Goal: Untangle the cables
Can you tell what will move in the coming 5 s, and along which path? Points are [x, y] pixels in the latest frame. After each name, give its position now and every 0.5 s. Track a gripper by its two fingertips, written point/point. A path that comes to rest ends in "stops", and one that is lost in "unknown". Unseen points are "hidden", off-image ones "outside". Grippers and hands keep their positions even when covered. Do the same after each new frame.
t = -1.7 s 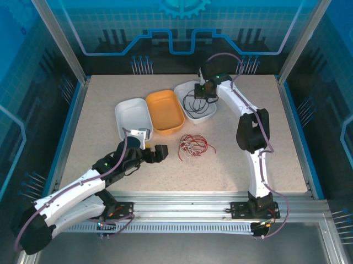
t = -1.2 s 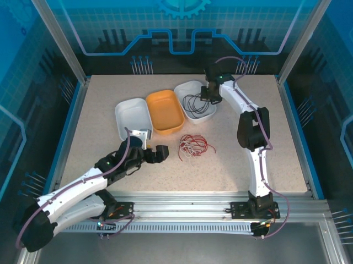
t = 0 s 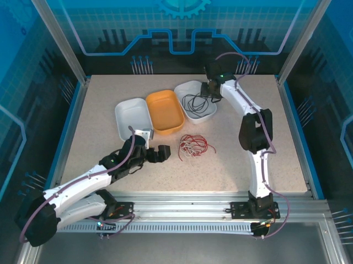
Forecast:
robot's left gripper: [152, 148]/[169, 149] [152, 148]/[169, 149] [152, 148]/[169, 149] [152, 148]/[169, 149] [154, 148]/[170, 148] [167, 144]/[180, 145] [176, 142]/[185, 145] [182, 147]/[184, 148] [185, 144]/[185, 144] [188, 143]/[188, 143] [187, 139]/[187, 139]
robot's right gripper: [204, 94]/[213, 95] [203, 92]/[207, 92] [203, 104]/[206, 104] [203, 106]/[207, 105] [195, 106]/[211, 104] [205, 131]/[224, 133] [204, 140]/[223, 142] [202, 143]/[221, 145] stops

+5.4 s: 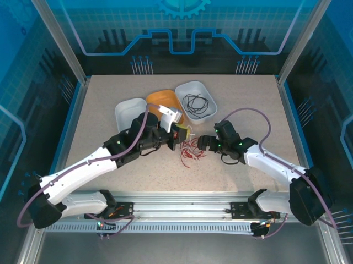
red cable: [192, 149] [192, 149] [192, 149] [196, 144] [195, 141] [176, 143] [181, 144] [194, 146] [198, 147] [201, 147] [205, 148]
white cable: [190, 142] [191, 139] [193, 136] [196, 131] [195, 128] [179, 122] [182, 125] [191, 129] [192, 126] [190, 119] [187, 112]
white cable: [190, 150] [190, 150] [191, 149] [196, 143] [196, 141] [180, 141] [182, 142] [188, 143] [192, 144] [197, 144] [201, 144]
robot's left gripper: [189, 131]/[189, 131] [194, 118]/[194, 118] [199, 113]/[199, 113] [199, 111]/[199, 111] [193, 108]/[193, 108] [177, 92]/[177, 92] [187, 94]/[187, 94] [199, 101]/[199, 101] [198, 102]/[198, 102] [191, 97]/[191, 97] [155, 77]/[155, 77]
robot's right gripper: [201, 143]/[219, 146] [200, 147]/[217, 147] [195, 147]/[212, 143] [192, 147]/[210, 145] [193, 148]/[210, 147] [193, 147]/[211, 146] [195, 146]/[213, 145] [201, 147]/[217, 145] [200, 150]/[214, 148] [206, 147]/[207, 147] [215, 151]/[216, 151]

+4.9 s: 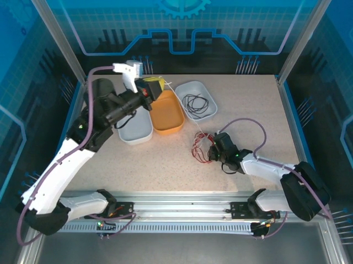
red cable: [204, 147] [208, 149] [212, 150] stops
white cable: [189, 114] [180, 104] [174, 97] [161, 88] [140, 77] [147, 72] [162, 75] [154, 75] [152, 69] [147, 66] [143, 62]
white cable: [200, 144] [206, 145] [209, 145] [212, 147] [213, 147] stops
robot's left gripper: [163, 80]/[163, 80] [143, 62]/[143, 62] [137, 57]/[137, 57] [120, 39]/[120, 39] [120, 28]/[120, 28] [141, 25]/[141, 25] [153, 25]/[153, 25] [145, 19]/[145, 19] [143, 7]/[143, 7] outside outside
robot's right gripper: [213, 150]/[214, 150] [219, 152]/[220, 152] [223, 155]/[223, 155] [225, 155]/[225, 155] [224, 154]/[224, 155] [223, 152]/[225, 152] [224, 151]/[226, 152] [223, 153]/[226, 153] stops

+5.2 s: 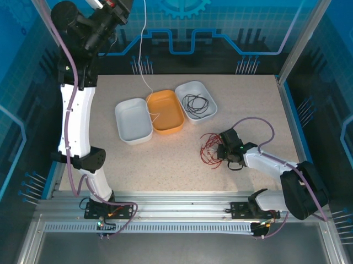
white cable: [142, 61] [137, 60] [137, 62] [140, 63] [144, 66] [147, 69] [151, 74] [157, 85] [163, 97] [167, 107] [168, 115]
robot's left gripper: outside outside outside outside outside [123, 6]/[123, 6] [130, 27]/[130, 27] [145, 59]/[145, 59] [156, 73]/[156, 73] [168, 95]/[168, 95] [170, 107]/[171, 107]
robot's right gripper: [222, 153]/[224, 154] [220, 154]/[223, 154] [205, 139]/[218, 138] [169, 132]/[182, 122] [152, 119]/[159, 113] [158, 119]/[158, 119] [165, 101]/[165, 100] [169, 114]/[172, 113] [175, 123]/[185, 119] [196, 126]/[216, 122] [217, 134]/[238, 135]

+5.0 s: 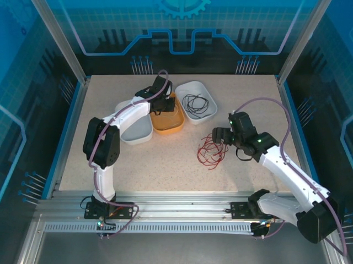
red cable: [212, 151] [212, 151] [212, 151] [212, 151] [212, 151] [212, 151] [212, 151] [212, 151] [211, 152] [206, 152] [202, 151]
white cable: [211, 149] [211, 149] [211, 149] [211, 149] [211, 149] [211, 149] [211, 149] [211, 149] [208, 149] [197, 145] [192, 144]
robot's left gripper: [170, 107]/[170, 107] [160, 109]/[174, 110] [176, 137]/[193, 142] [164, 153]/[181, 151] [161, 154]/[178, 150] [160, 155]/[177, 150] [159, 155]/[176, 151] [159, 155]/[176, 151] [164, 156]/[181, 152] [175, 145]/[187, 147] [175, 137]/[180, 141]
robot's right gripper: [217, 133]/[238, 134] [222, 147]/[237, 149] [220, 152]/[231, 154] [208, 149]/[214, 148] [209, 154]/[214, 152] [204, 156]/[209, 153] [204, 154]/[208, 152] [207, 155]/[208, 155] [204, 143]/[204, 143] [194, 133]/[194, 133] [193, 126]/[193, 126]

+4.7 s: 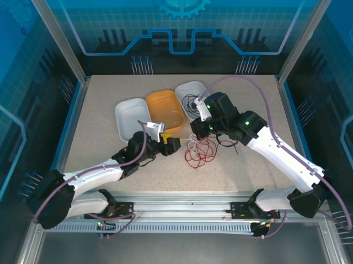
red cable: [202, 151] [202, 151] [202, 152] [200, 152] [198, 153] [192, 155] [187, 157] [188, 157] stops
white cable: [192, 144] [192, 144] [195, 145] [192, 140] [190, 137] [194, 143] [198, 150] [199, 146] [199, 140] [198, 131] [197, 120]
robot's left gripper: [173, 136]/[181, 139] [178, 139]/[184, 144] [189, 140]/[191, 142] [183, 133]/[183, 133] [174, 110]/[174, 110] [179, 97]/[179, 97] [166, 128]/[181, 133] [161, 143]/[178, 145] [163, 141]/[180, 143] [172, 135]/[185, 139] [175, 132]/[186, 139]
robot's right gripper: [192, 126]/[192, 126] [193, 127]/[193, 127] [194, 130]/[194, 130] [214, 129]/[214, 129] [214, 137]/[214, 137] [211, 139]/[217, 140] [210, 144]/[216, 144] [200, 138]/[206, 138] [202, 139]/[202, 139] [205, 98]/[205, 98] [201, 92]/[201, 92]

